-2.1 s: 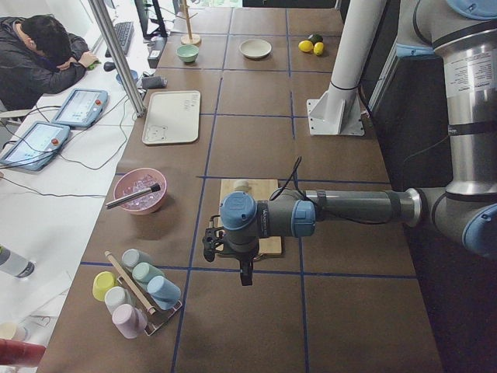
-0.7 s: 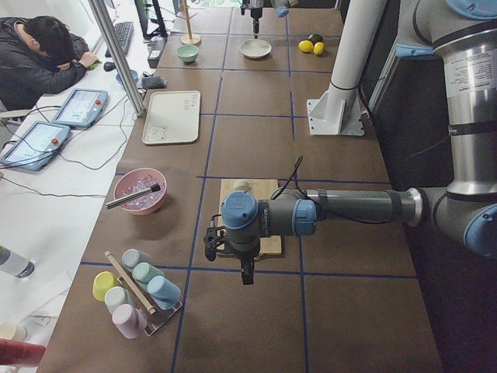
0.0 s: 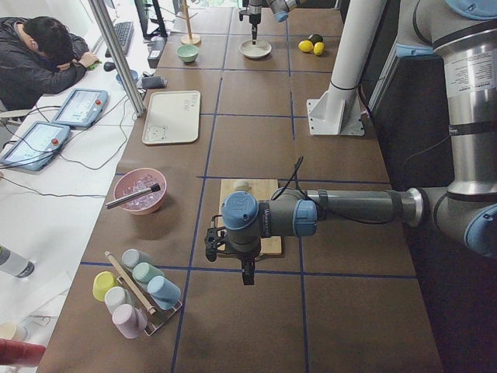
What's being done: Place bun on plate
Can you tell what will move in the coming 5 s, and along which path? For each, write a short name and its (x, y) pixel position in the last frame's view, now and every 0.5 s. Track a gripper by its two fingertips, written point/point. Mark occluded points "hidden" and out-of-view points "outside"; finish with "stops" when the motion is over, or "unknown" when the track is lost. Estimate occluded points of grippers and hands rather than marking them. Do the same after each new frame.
cream round plate: (256, 49) (255, 51) (253, 53) (251, 59) (249, 83) (248, 107) (248, 115) stops
robot's left gripper: (250, 279)/(250, 251) (250, 279)/(250, 251) (250, 279)/(250, 251) (251, 279)/(250, 251) (251, 279)/(251, 251) (251, 280)/(251, 252) (252, 280)/(252, 252) (252, 280)/(252, 252) (250, 274)/(252, 247) (237, 264)/(241, 238) (223, 253)/(229, 227)
robot's right gripper: (255, 45)/(255, 41) (254, 44)/(254, 44) (254, 44)/(254, 43) (247, 50)/(247, 49) (246, 74)/(245, 74) (248, 99)/(248, 99) (246, 107)/(246, 106) (241, 91)/(242, 86) (236, 73)/(236, 68) (238, 52)/(235, 47) (239, 22)/(235, 16)

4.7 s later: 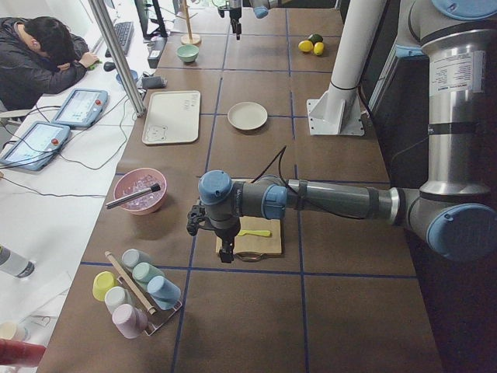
small white bun: hidden hidden hidden (241, 186) (241, 186) (241, 186) (241, 185) (239, 176) (243, 145) (246, 117) (246, 116)
robot's left gripper: (231, 259)/(235, 233) (215, 245)/(222, 221) (211, 229)/(221, 207) (226, 209)/(231, 189) (235, 197)/(236, 179) (243, 196)/(243, 179) (245, 194)/(245, 181) (243, 181)/(243, 178) (242, 150)/(241, 148) (250, 119)/(249, 118) (247, 115)/(246, 113)
robot's right gripper: (239, 39)/(235, 33) (240, 12)/(237, 5) (245, 7)/outside (248, 7)/outside stops

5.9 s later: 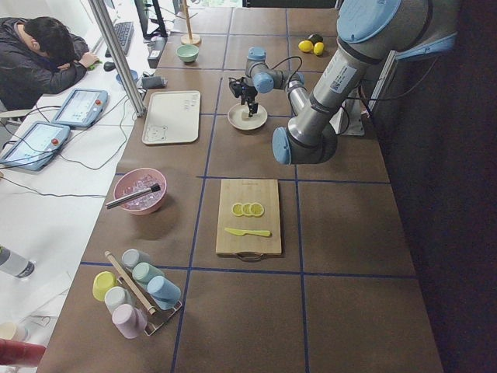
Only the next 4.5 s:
robot's left gripper: (250, 117)/(244, 106) (254, 119)/(250, 107) (245, 144)/(248, 131) (227, 184)/(236, 169) (226, 232)/(230, 209) (233, 254)/(236, 228) (236, 259)/(238, 232) (233, 267)/(237, 239) (230, 269)/(235, 241) (227, 273)/(232, 244)

